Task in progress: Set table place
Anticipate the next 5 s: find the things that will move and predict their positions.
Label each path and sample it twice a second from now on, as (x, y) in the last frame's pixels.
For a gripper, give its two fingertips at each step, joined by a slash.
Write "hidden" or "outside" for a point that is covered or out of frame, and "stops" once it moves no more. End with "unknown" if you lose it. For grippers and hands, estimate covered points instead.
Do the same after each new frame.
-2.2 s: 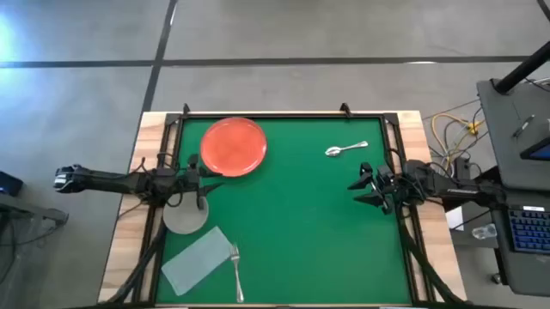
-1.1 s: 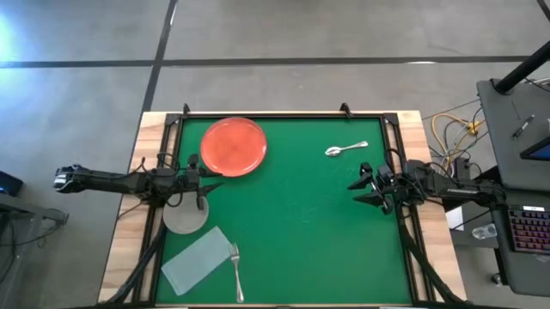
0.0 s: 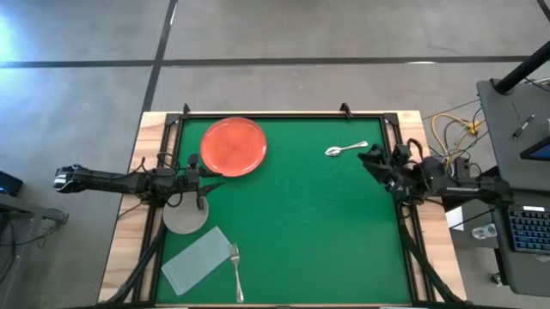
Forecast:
orange plate: (233, 147) (233, 147) (233, 147) (233, 147) (233, 147) (233, 147) (233, 147) (233, 147) (233, 147) (238, 151) (245, 156)
robot's left gripper: (222, 177)/(224, 184) (218, 160)/(220, 166) (212, 151)/(212, 151) (208, 147)/(208, 146) (207, 144)/(207, 143) (206, 124)/(209, 126) (221, 109)/(225, 110) (206, 112)/(210, 113) (203, 119)/(203, 119) (208, 123)/(208, 123) (221, 127)/(221, 127)
robot's right gripper: (362, 163)/(357, 155) (358, 140)/(361, 133) (352, 117)/(358, 118) (347, 113)/(355, 112) (352, 101)/(362, 100) (344, 106)/(355, 104) (338, 107)/(349, 106) (342, 107)/(353, 106) (348, 108)/(350, 108) (345, 111)/(345, 111) (342, 115)/(342, 115)

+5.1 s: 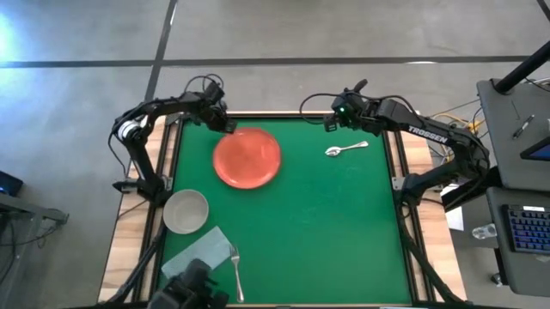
orange plate: (247, 157) (264, 177) (272, 187) (279, 196) (279, 196) (280, 197) (282, 203) (284, 218) (284, 224) stops
robot's left gripper: (226, 130)/(226, 130) (243, 154)/(243, 154) (251, 174)/(251, 174) (250, 163)/(250, 163) (249, 164)/(249, 164) (254, 169)/(254, 169) (256, 176)/(256, 176) (258, 194)/(258, 194) (253, 201)/(253, 201) (254, 185)/(254, 185) (253, 164)/(253, 164)
robot's right gripper: (342, 115)/(342, 115) (345, 115)/(345, 115) (338, 134)/(338, 134) (330, 160)/(330, 160) (326, 165)/(326, 165) (318, 178)/(318, 178) (314, 185)/(314, 185) (316, 200)/(316, 200) (317, 206)/(317, 206) (313, 183)/(313, 183) (338, 151)/(338, 150)

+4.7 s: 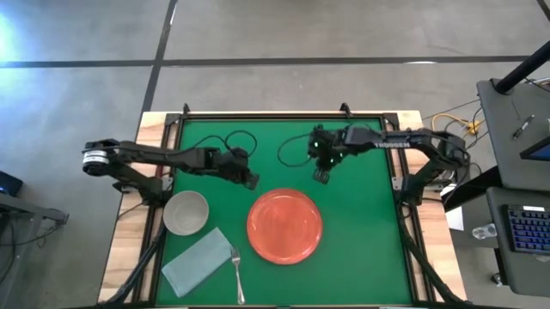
grey bowl: (186, 212) (186, 212) (186, 212) (186, 212) (186, 212) (186, 212) (186, 212) (186, 212) (186, 211) (200, 212) (226, 211)
robot's left gripper: (253, 175)/(253, 175) (255, 156)/(255, 156) (253, 142)/(253, 142) (252, 143)/(252, 143) (246, 155)/(246, 155) (212, 180)/(213, 181) (194, 186)/(194, 192) (194, 186)/(194, 192) (196, 189)/(196, 195) (200, 193)/(200, 193) (218, 189)/(218, 189)
robot's right gripper: (319, 165)/(319, 165) (343, 150)/(345, 147) (340, 153)/(341, 147) (343, 153)/(344, 148) (341, 151)/(342, 147) (340, 151)/(343, 143) (337, 152)/(342, 142) (334, 156)/(338, 146) stops

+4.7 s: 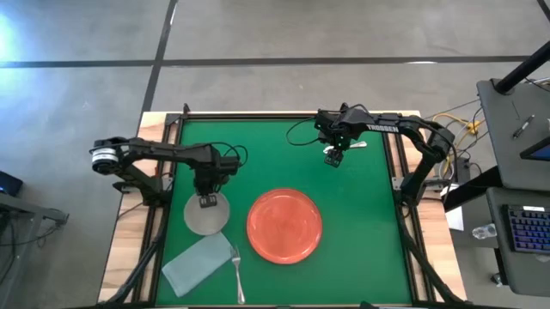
grey bowl: (206, 213) (240, 210) (269, 210) (279, 218) (281, 223) (285, 221) (284, 221) (283, 221) (282, 227) stops
robot's left gripper: (205, 194)/(205, 194) (229, 188)/(229, 188) (259, 202)/(259, 202) (266, 206)/(266, 206) (267, 210)/(267, 210) (270, 210)/(271, 211) (268, 211)/(270, 214) (262, 215)/(264, 217) (259, 226)/(262, 228) (262, 216)/(265, 219) (273, 207)/(276, 209)
robot's right gripper: (334, 157)/(339, 147) (333, 160)/(338, 151) (333, 165)/(338, 155) (344, 171)/(351, 164) (340, 177)/(347, 169) stops

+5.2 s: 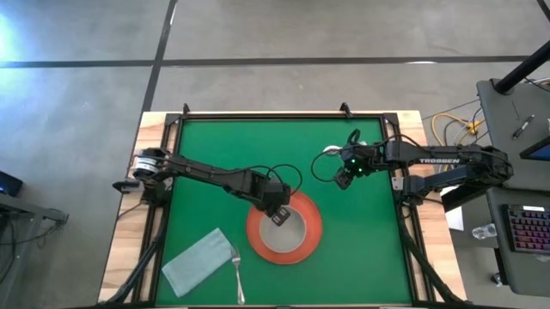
robot's left gripper: (273, 207)/(276, 209) (258, 231)/(259, 235) (259, 246)/(259, 246) (269, 242)/(269, 242) (256, 241)/(256, 241) (244, 214)/(244, 214) (240, 221)/(240, 221) stops
robot's right gripper: (336, 175)/(345, 168) (336, 176)/(344, 169) (336, 177)/(344, 170) (336, 179)/(344, 171) (343, 179)/(351, 171) (337, 169)/(337, 169) (342, 148)/(342, 148) (344, 153)/(346, 145) (343, 146)/(344, 138) (342, 150)/(343, 141) (336, 145)/(337, 140)

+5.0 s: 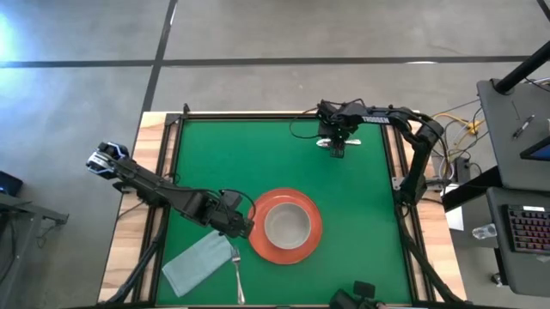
metal spoon: (339, 142) (329, 151) (322, 157) (322, 157) (322, 157) (321, 157) (321, 156) (314, 167) (308, 165) (289, 131) (288, 125)
robot's left gripper: (243, 220)/(243, 220) (243, 220)/(243, 220) (243, 220)/(243, 220) (244, 220)/(244, 220) (244, 220)/(244, 220) (244, 220)/(244, 220) (244, 220)/(244, 220) (244, 220)/(244, 220) (250, 213)/(250, 213) (278, 181)/(278, 181) (277, 168)/(277, 168)
robot's right gripper: (336, 145)/(337, 140) (336, 146)/(336, 146) (326, 149)/(326, 149) (317, 156)/(318, 149) (319, 160)/(320, 152) (314, 157)/(316, 151) (315, 155)/(315, 155) (309, 165)/(309, 165) (302, 159)/(302, 159) (286, 124)/(286, 124) (285, 121)/(285, 121)

